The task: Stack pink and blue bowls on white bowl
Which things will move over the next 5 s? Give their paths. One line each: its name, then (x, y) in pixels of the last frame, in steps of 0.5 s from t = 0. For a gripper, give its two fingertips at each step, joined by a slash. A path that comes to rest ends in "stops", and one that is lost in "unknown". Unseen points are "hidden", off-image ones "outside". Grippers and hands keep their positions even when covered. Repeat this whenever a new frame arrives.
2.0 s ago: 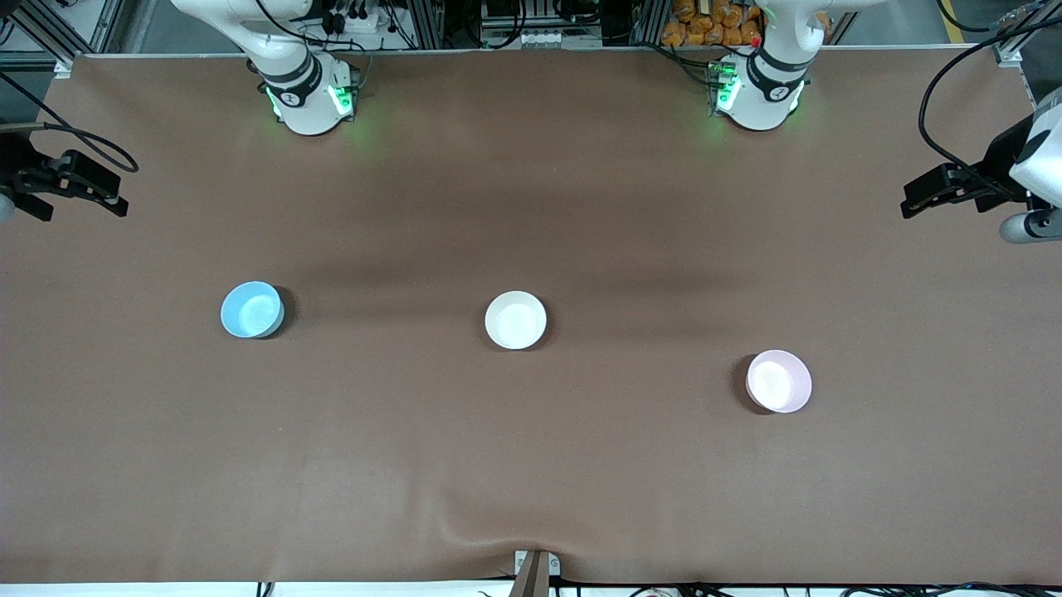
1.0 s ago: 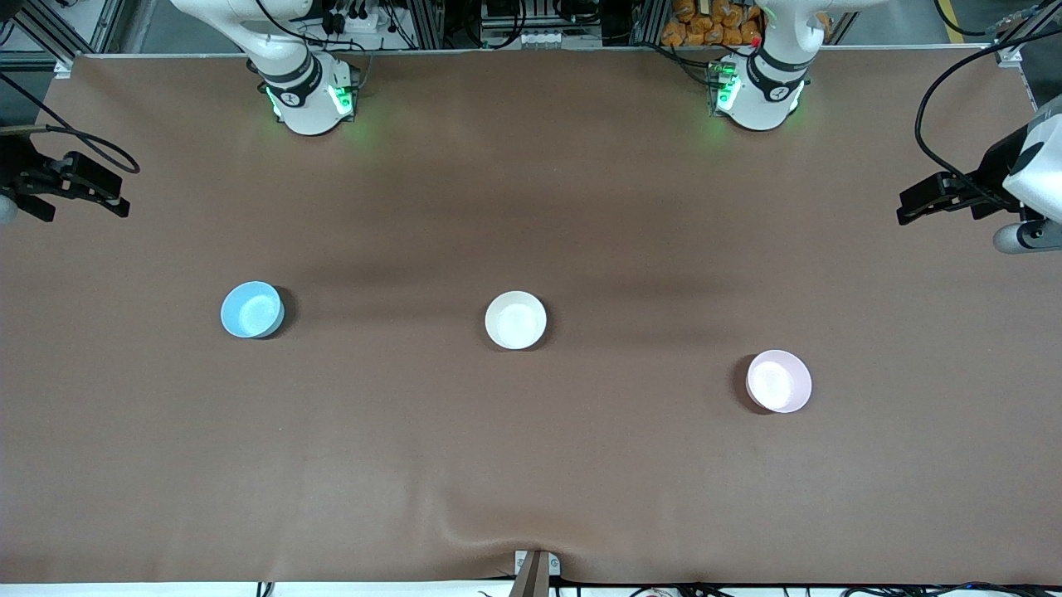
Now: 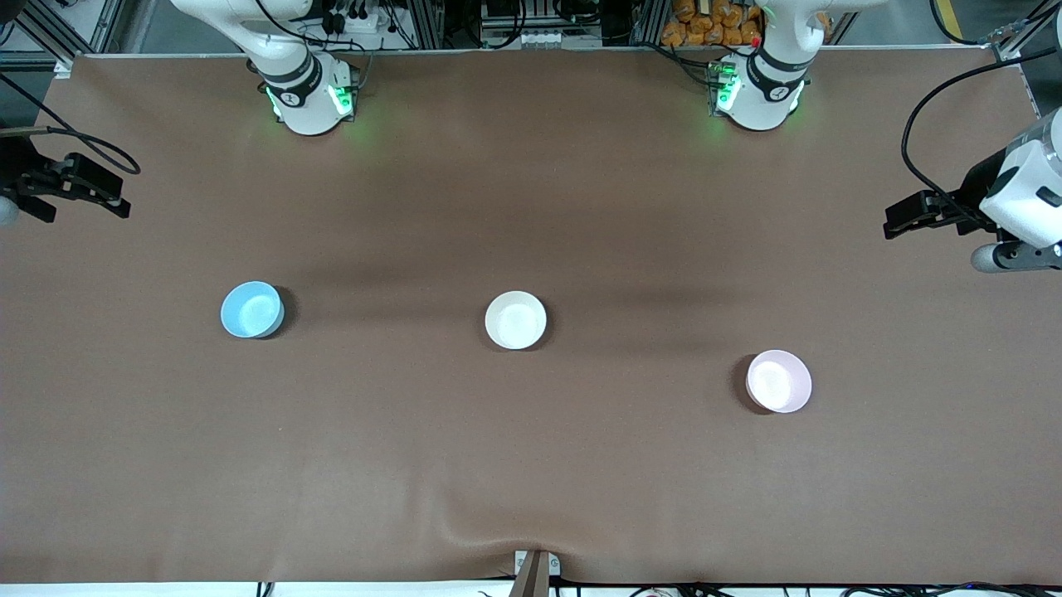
pink bowl: (778, 381) (778, 381) (778, 381) (778, 381) (778, 381) (772, 378) (731, 362) (657, 340) (577, 318) (528, 307) (520, 311)
robot's left gripper: (889, 233)/(955, 228) (890, 250)/(955, 245) (851, 320)/(909, 316) (797, 378)/(844, 375) (792, 381)/(832, 377) (790, 375)/(798, 374) (760, 365)/(762, 365) (659, 325)/(661, 324) (569, 296)/(571, 295) (551, 304)/(553, 303) (543, 306)/(545, 306)
robot's right gripper: (57, 216)/(126, 211) (57, 216)/(126, 211) (57, 216)/(126, 212) (56, 217)/(124, 213) (54, 217)/(123, 213) (52, 216)/(121, 213) (53, 217)/(121, 214) (52, 217)/(120, 214) (50, 218)/(118, 215) (54, 224)/(121, 221) (59, 253)/(121, 247)

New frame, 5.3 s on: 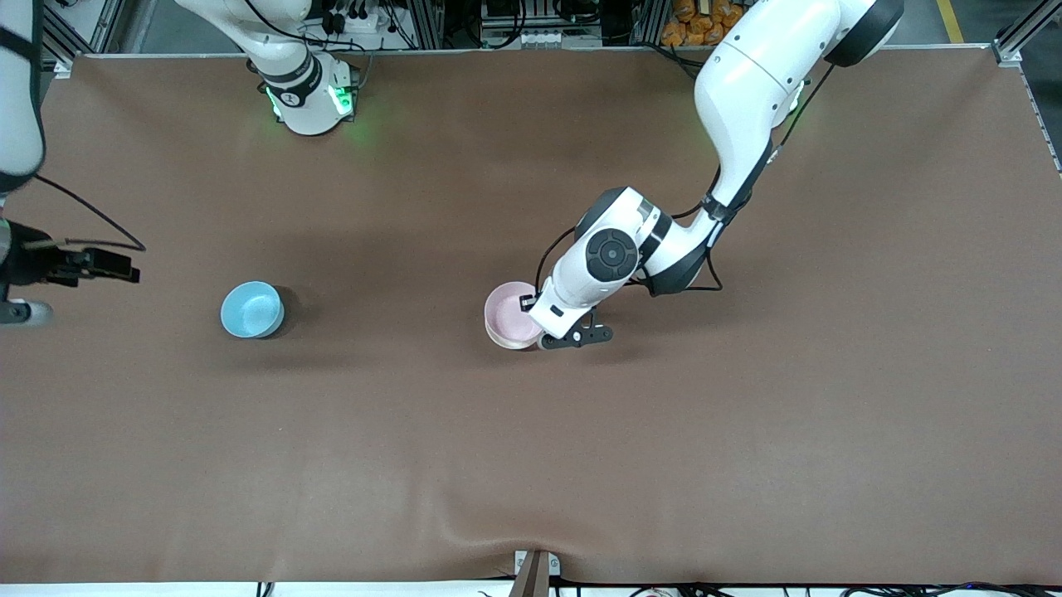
blue bowl: (252, 310) (252, 310) (252, 310) (252, 310) (251, 310) (257, 308) (283, 302) (391, 301) (499, 300) (512, 305) (514, 311)
robot's left gripper: (542, 309)/(543, 309) (537, 310)/(541, 309) (535, 332)/(573, 329) (666, 336)/(722, 325) (787, 303)/(850, 293) (856, 279)/(922, 271) (874, 271)/(941, 264) (911, 249)/(977, 242) (925, 213)/(992, 206) (923, 217)/(988, 210) (921, 222)/(986, 216)
robot's right gripper: (79, 281)/(136, 277) (148, 311)/(194, 309) (171, 310)/(211, 310) (204, 309)/(226, 311) (215, 309)/(224, 310) (230, 303)/(231, 303) (250, 295)/(251, 295) (375, 285)/(376, 286) (485, 280)/(486, 281) (492, 291)/(493, 291) (495, 292)/(495, 292)

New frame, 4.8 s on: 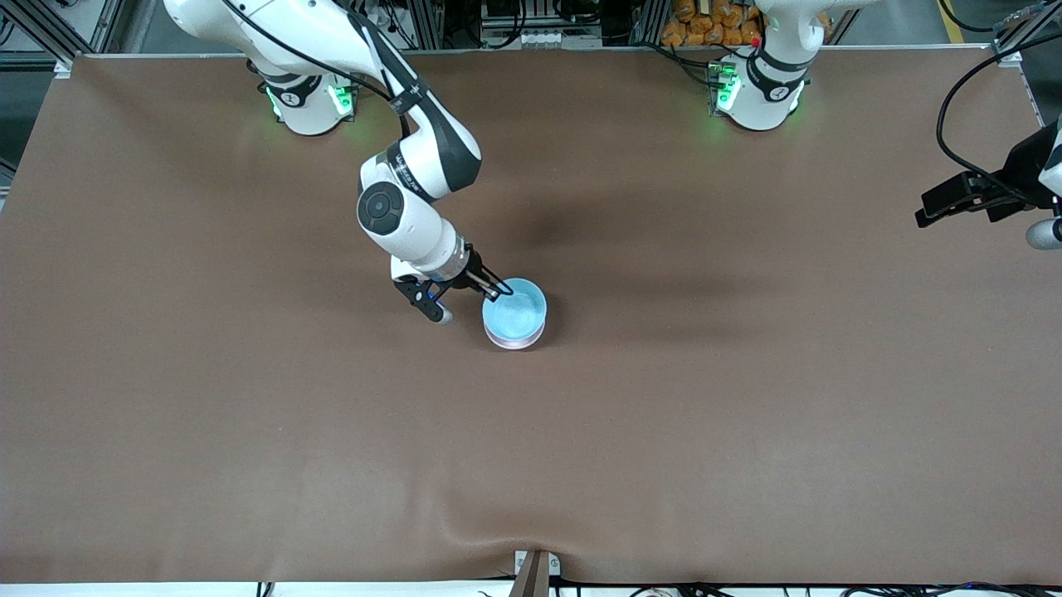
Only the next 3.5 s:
robot's right gripper: (493, 291)/(494, 292) (488, 294)/(493, 298) (471, 286)/(498, 310) (379, 301)/(415, 332) (201, 320)/(248, 332) (65, 239)/(129, 242) (90, 205)/(156, 208) (85, 210)/(154, 212)

